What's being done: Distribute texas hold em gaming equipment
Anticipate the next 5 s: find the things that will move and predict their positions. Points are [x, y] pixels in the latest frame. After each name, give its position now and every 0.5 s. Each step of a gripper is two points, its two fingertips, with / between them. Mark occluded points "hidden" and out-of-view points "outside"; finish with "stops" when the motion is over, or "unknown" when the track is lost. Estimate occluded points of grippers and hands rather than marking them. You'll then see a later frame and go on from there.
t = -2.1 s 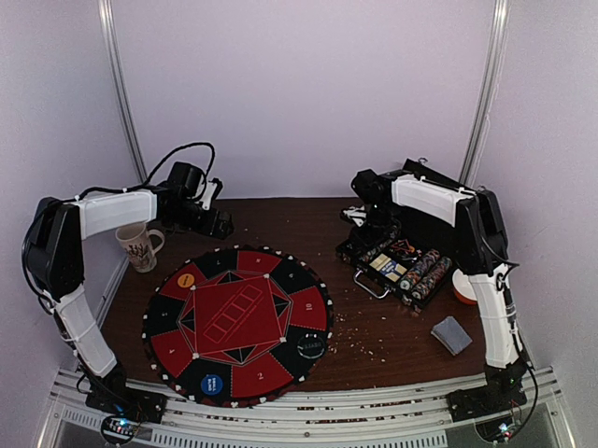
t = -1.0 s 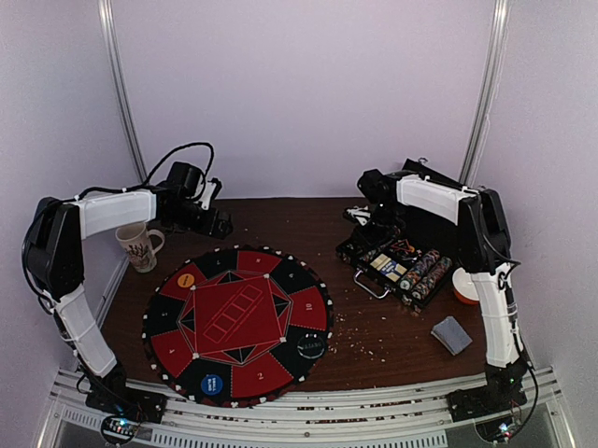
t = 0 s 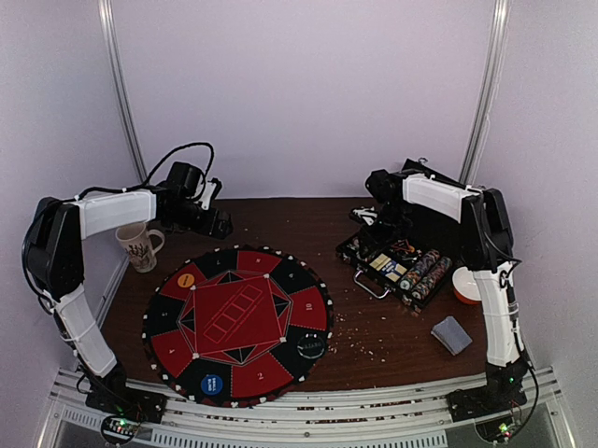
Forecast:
dark poker chip stack with white spots: [354, 246] [354, 246] [354, 246] [359, 237] [329, 235] [289, 253] [286, 251] [287, 250] [287, 250] hidden hidden
left gripper: [232, 227]/[224, 237] [232, 227]/[224, 237] [232, 228]/[225, 237] [235, 228]/[226, 238] [262, 223]/[243, 251] [297, 223]/[271, 268] [305, 234]/[281, 265] [303, 237]/[285, 259] [299, 245]/[286, 261] [296, 257]/[284, 271] [291, 269]/[281, 282]
right gripper: [357, 253]/[363, 243] [357, 252]/[362, 243] [356, 251]/[362, 243] [357, 239]/[364, 233] [325, 234]/[333, 235] [284, 250]/[293, 259] [281, 248]/[291, 257] [282, 246]/[292, 256] [282, 250]/[291, 259] [280, 260]/[289, 269] [279, 270]/[287, 279]

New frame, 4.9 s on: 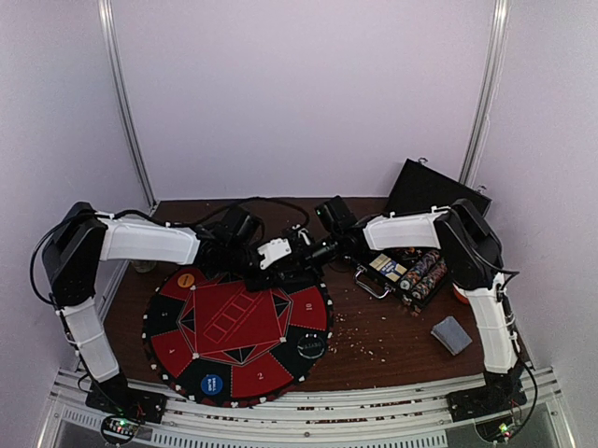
left gripper: [292, 268]/[281, 280] [291, 273]/[280, 286] [264, 294]/[251, 299] [223, 294]/[211, 298] [196, 291]/[184, 294] [176, 288]/[163, 291] [175, 289]/[162, 291] [174, 286]/[161, 289] stops
right gripper: [278, 269]/[286, 277] [281, 272]/[290, 282] [299, 264]/[311, 275] [304, 254]/[323, 259] [307, 255]/[325, 260] [311, 256]/[327, 260] stops

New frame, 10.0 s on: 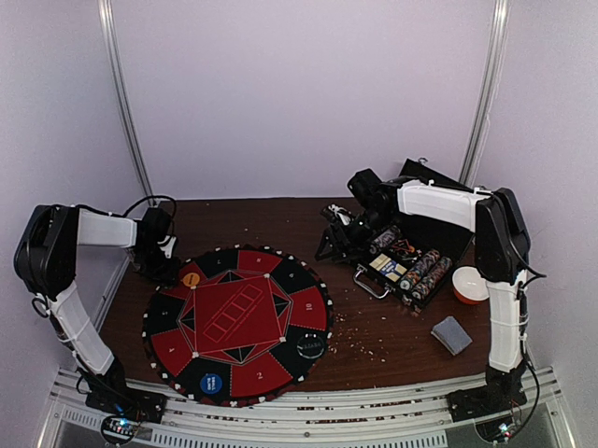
left gripper: [176, 280]/[160, 283] [181, 281]/[158, 283] [183, 261]/[163, 265] [194, 249]/[174, 256] [205, 237]/[185, 247] [215, 227]/[194, 240] stops
right gripper: [315, 258]/[332, 260] [317, 255]/[334, 259] [317, 256]/[334, 259] [334, 248]/[349, 249] [351, 241]/[364, 238] [366, 235]/[378, 230] [367, 242]/[378, 236] [368, 248]/[378, 242] [369, 249]/[379, 242] [369, 245]/[379, 240] [368, 235]/[379, 230]

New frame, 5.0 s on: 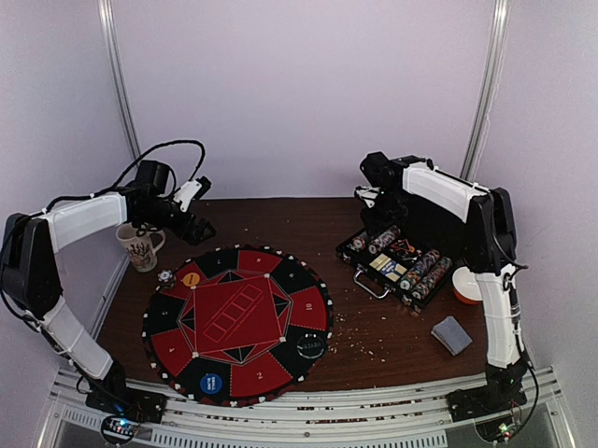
poker chip stack with pale top: [375, 248] [375, 248] [375, 248] [375, 248] [375, 248] [375, 248] hidden hidden [315, 252] [292, 263] [287, 261]
left gripper: [215, 231]/[194, 244] [215, 232]/[195, 244] [216, 233]/[195, 244] [216, 234]/[196, 245] [217, 234]/[196, 246] [217, 234]/[196, 246] [217, 234]/[196, 246] [245, 218]/[223, 251] [275, 204]/[251, 257] [297, 238]/[267, 277] [302, 247]/[277, 275]
right gripper: [368, 235]/[379, 230] [368, 241]/[379, 236] [368, 248]/[379, 242] [368, 250]/[379, 243] [369, 251]/[379, 244] [369, 252]/[378, 245] [370, 252]/[378, 245] [342, 250]/[350, 251] [312, 249]/[318, 257] [289, 260]/[296, 268] [284, 257]/[291, 266]

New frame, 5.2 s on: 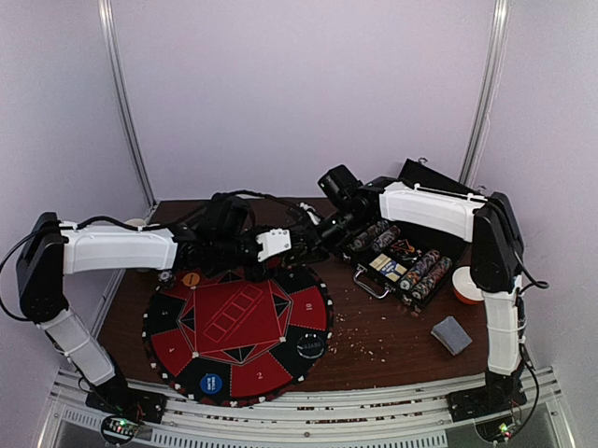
poker chip stack with pale top: [287, 260] hidden hidden hidden hidden hidden hidden [188, 364] stops
left gripper: [302, 249]/[279, 273] [296, 253]/[283, 268] [264, 290]/[250, 300] [231, 326]/[216, 333] [199, 363]/[183, 365] [196, 365]/[180, 367] [197, 365]/[178, 367] [197, 358]/[173, 359] [194, 342]/[162, 340] [196, 348]/[164, 347] [195, 351]/[164, 349]
right gripper: [284, 257]/[291, 265] [284, 256]/[291, 264] [296, 256]/[306, 262] [308, 256]/[321, 260] [320, 257]/[337, 259] stops

